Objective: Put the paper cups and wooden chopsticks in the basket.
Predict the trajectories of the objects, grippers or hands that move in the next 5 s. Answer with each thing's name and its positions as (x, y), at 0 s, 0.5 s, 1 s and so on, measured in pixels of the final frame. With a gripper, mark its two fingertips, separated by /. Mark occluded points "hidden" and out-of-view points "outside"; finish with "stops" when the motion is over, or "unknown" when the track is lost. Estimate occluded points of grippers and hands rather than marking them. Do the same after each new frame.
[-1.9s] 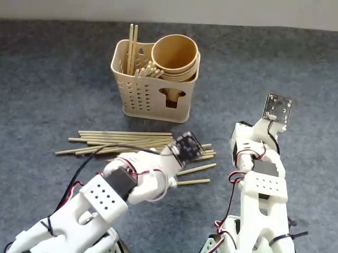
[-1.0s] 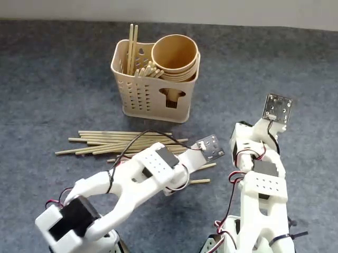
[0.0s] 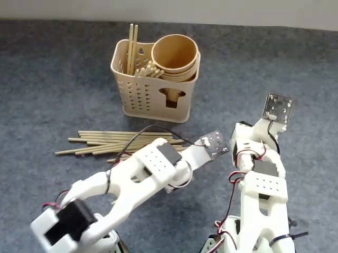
wooden chopstick: (157, 174) (158, 173) (158, 172) (158, 172) (158, 172) (158, 171) (159, 169) (160, 162) (158, 160) (151, 134) (138, 97)
left gripper: (163, 170)/(166, 176) (157, 152)/(161, 157) (152, 139)/(157, 145) (156, 158)/(163, 170) (158, 164)/(165, 176) (159, 165)/(164, 174) (160, 164)/(165, 172) (164, 158)/(167, 163) (162, 155)/(165, 159) (153, 128)/(157, 131) (136, 95)/(141, 97)

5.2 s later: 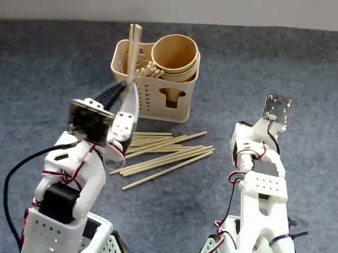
wooden chopstick: (130, 80) (118, 44) (128, 28) (129, 33) (127, 54) (126, 59) stops
wooden chopstick: (168, 170) (168, 170) (168, 170) (168, 170) (168, 170) (168, 170) (168, 170) (168, 170) (168, 170) (166, 165) (164, 158)
left gripper: (127, 82)/(133, 83) (115, 41)/(122, 41) (124, 20)/(130, 20) (120, 21)/(130, 21) (108, 32)/(121, 33) (133, 70)/(145, 75) (158, 130)/(167, 140) (164, 152)/(172, 164) (168, 160)/(174, 171) (168, 157)/(173, 166) (167, 152)/(170, 157)

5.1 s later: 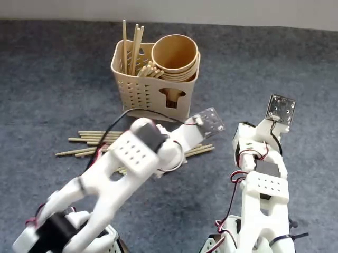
wooden chopstick: (163, 157) (156, 122) (127, 73) (112, 40) (119, 36) (130, 53) (133, 61) (135, 63) stops
left gripper: (167, 151)/(170, 155) (158, 114)/(162, 118) (124, 67)/(130, 67) (105, 31)/(113, 31) (115, 26)/(122, 26) (117, 32)/(124, 33) (131, 59)/(139, 62) (147, 99)/(155, 105) (155, 137)/(163, 146) (158, 151)/(165, 163) (162, 150)/(168, 161)

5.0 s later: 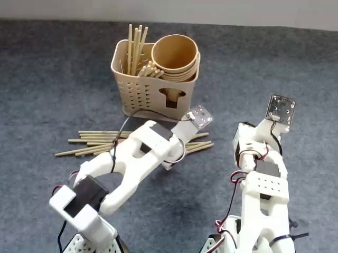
wooden chopstick: (168, 158) (165, 152) (162, 150) (157, 146) (161, 146) (155, 141) (150, 137) (140, 127) (127, 114) (116, 104) (120, 59)
wooden chopstick: (166, 155) (163, 150) (160, 148) (155, 144) (158, 144) (152, 139) (147, 135) (137, 125) (124, 112) (113, 102) (117, 58)
left gripper: (162, 150)/(168, 161) (164, 148)/(167, 154) (162, 144)/(166, 150) (159, 139)/(163, 144) (161, 138)/(166, 143) (156, 133)/(162, 138) (150, 128)/(157, 132) (139, 118)/(147, 121) (123, 104)/(133, 106) (106, 94)/(118, 94) (113, 49)/(125, 51)

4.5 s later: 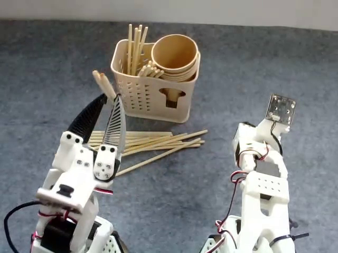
wooden chopstick: (116, 104) (120, 59) (124, 27) (128, 21) (130, 27) (126, 32) (124, 45) (132, 74) (136, 67) stops
wooden chopstick: (113, 102) (117, 58) (121, 26) (126, 20) (127, 25) (123, 31) (122, 44) (129, 80) (132, 84) stops
left gripper: (106, 94)/(118, 94) (113, 49)/(125, 51) (119, 17)/(130, 19) (124, 12)/(134, 13) (125, 20)/(135, 21) (120, 30)/(130, 31) (116, 41)/(128, 43) (115, 55)/(134, 61) (126, 72)/(144, 81) (143, 98)/(159, 111) (161, 124)/(174, 140)

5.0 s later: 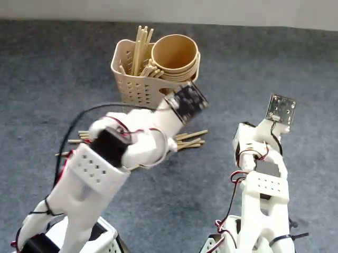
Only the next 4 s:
wooden chopstick: (156, 158) (156, 158) (156, 158) (158, 160) (157, 160) (157, 158) (157, 154) (160, 149) (161, 143)
left gripper: (161, 124)/(174, 140) (159, 136)/(171, 152) (158, 148)/(167, 163) (162, 152)/(168, 162) (164, 153)/(167, 158) (165, 150)/(168, 155) (166, 145)/(169, 149) (166, 138)/(170, 142) (164, 133)/(169, 136)

